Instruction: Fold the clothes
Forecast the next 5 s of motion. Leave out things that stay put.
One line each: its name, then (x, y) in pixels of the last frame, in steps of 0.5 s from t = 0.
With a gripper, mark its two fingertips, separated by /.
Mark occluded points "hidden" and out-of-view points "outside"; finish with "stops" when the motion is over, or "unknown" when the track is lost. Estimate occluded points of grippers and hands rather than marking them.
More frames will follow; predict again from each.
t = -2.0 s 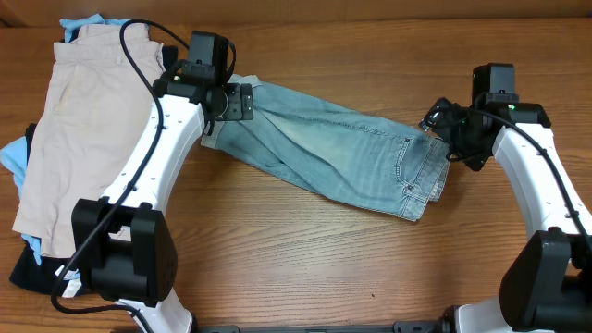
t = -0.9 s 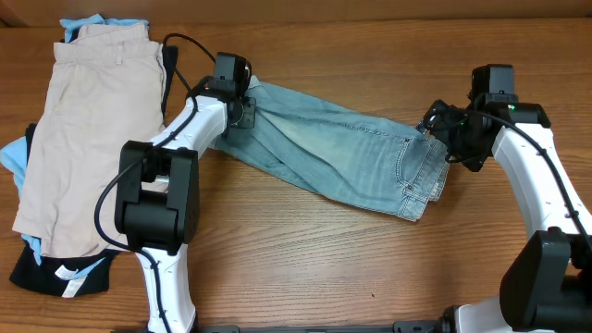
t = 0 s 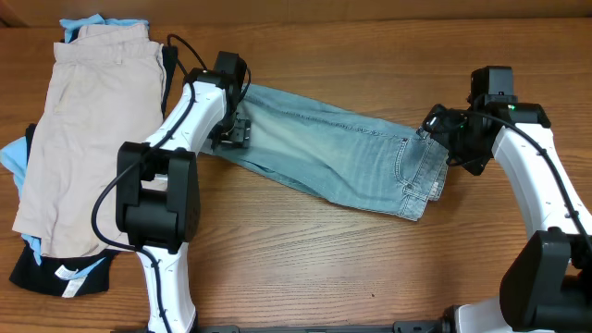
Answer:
light blue denim shorts: (329, 152) (329, 152) (329, 152) (319, 146) (376, 146) (367, 130) (358, 126) (328, 121) (311, 118) (302, 117) (302, 115)
robot's left gripper: (202, 138)/(237, 143) (211, 110)/(252, 114) (215, 112)/(256, 116) (215, 113)/(256, 117) (221, 114)/(259, 118) (269, 90)/(269, 90) (270, 121)/(271, 121) (270, 121)/(270, 121) (269, 121)/(270, 121) (254, 126)/(262, 125) (190, 94)/(217, 88)
robot's right gripper: (421, 132)/(457, 158) (417, 153)/(454, 176) (400, 168)/(432, 189) (396, 175)/(398, 176) (477, 168)/(478, 170) (459, 132)/(461, 133) (449, 119)/(452, 120) (384, 97)/(386, 98) (308, 87)/(310, 88) (273, 83)/(302, 96) (307, 100)/(339, 113)

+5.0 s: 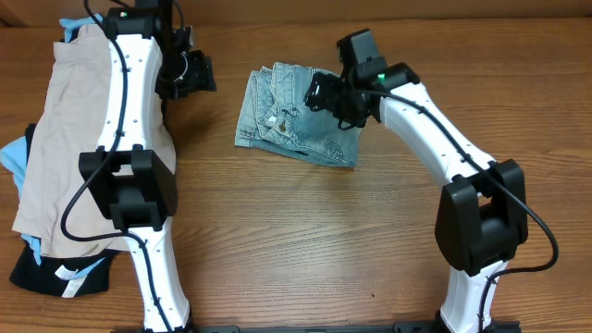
light blue denim shorts: (302, 115) (302, 115) (339, 119) (381, 123) (381, 123) (407, 111) (438, 116) (438, 117) (443, 107) (463, 81) (482, 64)
robot's left gripper: (190, 94)/(217, 88) (202, 93)/(230, 88) (202, 93)/(230, 88) (207, 91)/(237, 86) stops
robot's right gripper: (307, 100)/(339, 113) (306, 143)/(339, 153) (392, 119)/(426, 136) (404, 112)/(434, 135) (363, 157)/(395, 175) (411, 150)/(438, 173) (467, 138)/(487, 170) (431, 129)/(450, 156) (432, 138)/(435, 141) (455, 103)/(457, 105) (477, 80)/(480, 84)

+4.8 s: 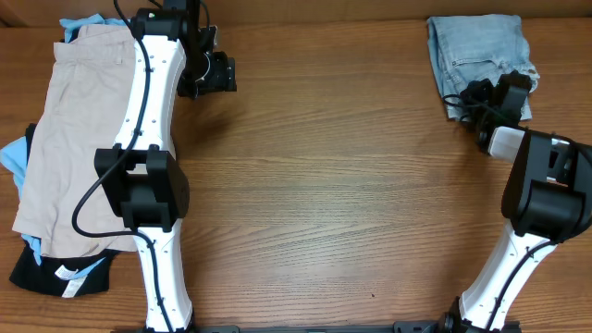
robot's left gripper: (206, 92)/(236, 88) (215, 102)/(242, 98) (217, 114)/(242, 110) (221, 61)/(269, 66) (218, 55)/(268, 61) (218, 55)/(268, 61) (218, 55)/(268, 61) (218, 55)/(268, 62) (218, 55)/(268, 62) (218, 55)/(268, 62) (231, 59)/(279, 69)
robot's right gripper: (474, 87)/(475, 89) (481, 69)/(489, 80) (487, 55)/(513, 84) (557, 25)/outside (578, 49)/outside (516, 89)/(579, 97) (452, 153)/(502, 155) (440, 182)/(484, 189) stops

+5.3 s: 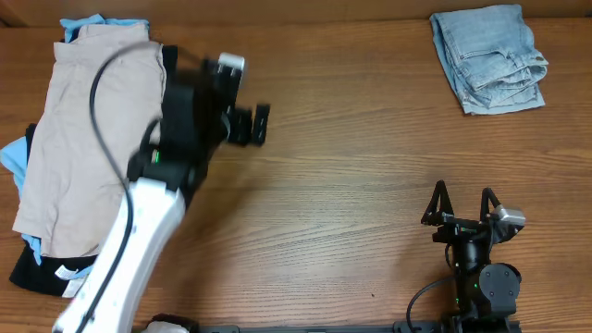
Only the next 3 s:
robot's left gripper: (220, 93)/(267, 106) (164, 163)/(215, 167) (143, 190)/(196, 188) (148, 198)/(198, 195) stops

